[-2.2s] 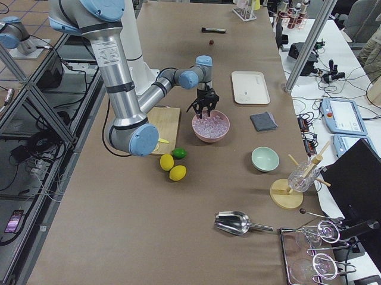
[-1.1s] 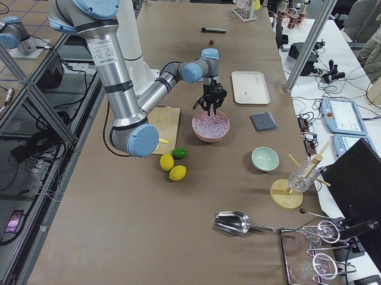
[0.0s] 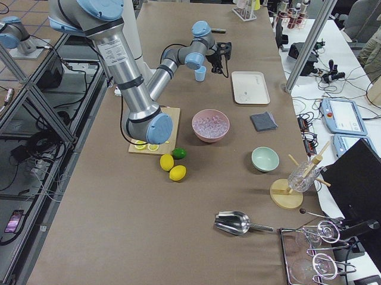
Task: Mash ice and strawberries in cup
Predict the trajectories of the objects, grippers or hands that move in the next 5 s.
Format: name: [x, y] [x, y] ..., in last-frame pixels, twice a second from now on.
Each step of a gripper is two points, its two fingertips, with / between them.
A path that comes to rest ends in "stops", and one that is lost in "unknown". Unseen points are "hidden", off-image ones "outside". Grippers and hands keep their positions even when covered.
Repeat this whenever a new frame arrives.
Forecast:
clear ice cube: [218, 72] [210, 67] [203, 63] [200, 68] hidden hidden hidden hidden hidden hidden hidden
robot's left gripper: outside outside outside outside outside outside outside/[225, 3] [220, 13]/[218, 18] [213, 29]/[211, 34] [213, 36]/[211, 42] [212, 39]/[210, 44]
robot's right gripper: [220, 68]/[220, 73] [208, 59]/[209, 64] [205, 60]/[206, 64] [202, 65]/[203, 68] [200, 62]/[201, 68] [202, 49]/[205, 61] [219, 54]/[221, 67] [231, 77]/[232, 91] [236, 94]/[236, 108] [236, 101]/[236, 115] [237, 102]/[237, 116]

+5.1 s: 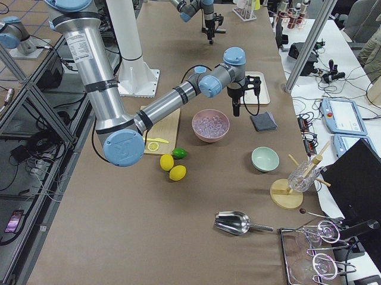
red strawberry: [211, 42] [212, 41] [214, 40] [213, 41] [208, 50] [203, 59] [199, 65] hidden hidden hidden hidden
robot's left gripper: [212, 39]/[210, 44] [212, 41]/[210, 44] [213, 41]/[212, 43] [218, 35]/[216, 37] [217, 44]/[216, 44] [204, 61]/[203, 62] [200, 68]/[199, 69] [201, 67]/[198, 69] [210, 49]/[207, 53] [222, 20]/[219, 26] [218, 12]/[216, 19]

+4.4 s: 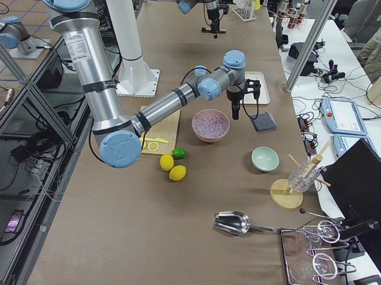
steel muddler with black tip: [214, 30] [214, 30] [214, 30] [214, 30] [214, 30] [214, 30] [214, 30] [214, 30] [215, 29] [216, 27] [222, 24]
robot's left gripper: [220, 26]/[218, 31] [219, 12]/[217, 19] [217, 16]/[216, 23] [219, 23]/[218, 29] [220, 25]/[219, 31] [220, 26]/[219, 32] [219, 28]/[219, 33] [219, 29]/[218, 34] [219, 31]/[218, 34] [220, 31]/[219, 33] [225, 25]/[225, 27]
robot's right gripper: [236, 104]/[236, 119] [236, 103]/[236, 117] [235, 101]/[236, 115] [235, 99]/[236, 113] [235, 98]/[236, 112] [235, 97]/[236, 111] [235, 96]/[236, 110] stops

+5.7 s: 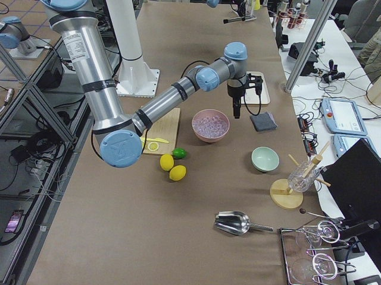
steel muddler with black tip: [237, 19] [230, 23] [223, 26] [216, 30] [210, 34] [207, 38] [209, 39] [203, 45] [197, 50] [199, 52] [203, 54]
robot's left gripper: [243, 19]/[242, 21] [242, 21]/[240, 23] [228, 35]/[226, 36] [223, 27]/[220, 28] [218, 27]/[215, 27] [212, 32]/[209, 32] [215, 32]/[212, 33] [206, 41]/[203, 42] [202, 43]/[199, 45] [205, 41]/[202, 43] [209, 42]/[207, 43]
robot's right gripper: [237, 103]/[237, 117] [239, 122]/[239, 137] [229, 144]/[223, 161] [220, 152]/[213, 169] [219, 153]/[211, 170] stops

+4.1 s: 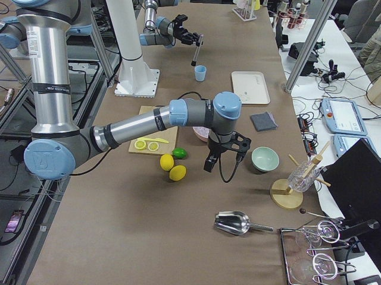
steel muddler with black tip: [197, 50] [200, 52] [203, 54] [205, 56] [205, 59] [204, 61] [205, 58] [208, 52] [210, 50] [210, 56] [210, 57]
robot's left gripper: [202, 43]/[199, 45] [206, 40]/[204, 42] [210, 44]/[207, 45] [210, 48]/[208, 50] [210, 50]/[207, 52] [209, 53]/[207, 55] [209, 52]/[207, 54] [212, 43]/[210, 45] [214, 42]/[211, 44] [214, 49]/[211, 50] [214, 51]/[211, 52]

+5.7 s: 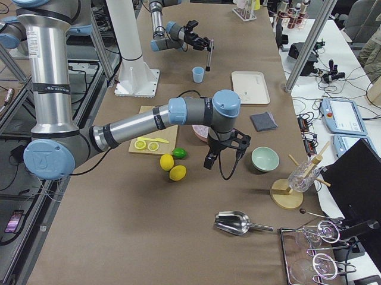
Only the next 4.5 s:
steel muddler with black tip: [210, 56] [207, 54] [205, 56] [202, 58] [202, 59] [207, 50] [216, 38] [227, 22] [232, 12] [225, 12]
robot's left gripper: [213, 48]/[211, 50] [211, 46]/[209, 48] [206, 48]/[204, 49] [204, 51]/[202, 53] [205, 53]/[202, 55] [207, 44]/[204, 46] [222, 35]/[220, 37] [239, 18]/[237, 20] [239, 9]/[238, 11] [227, 13]/[227, 15]

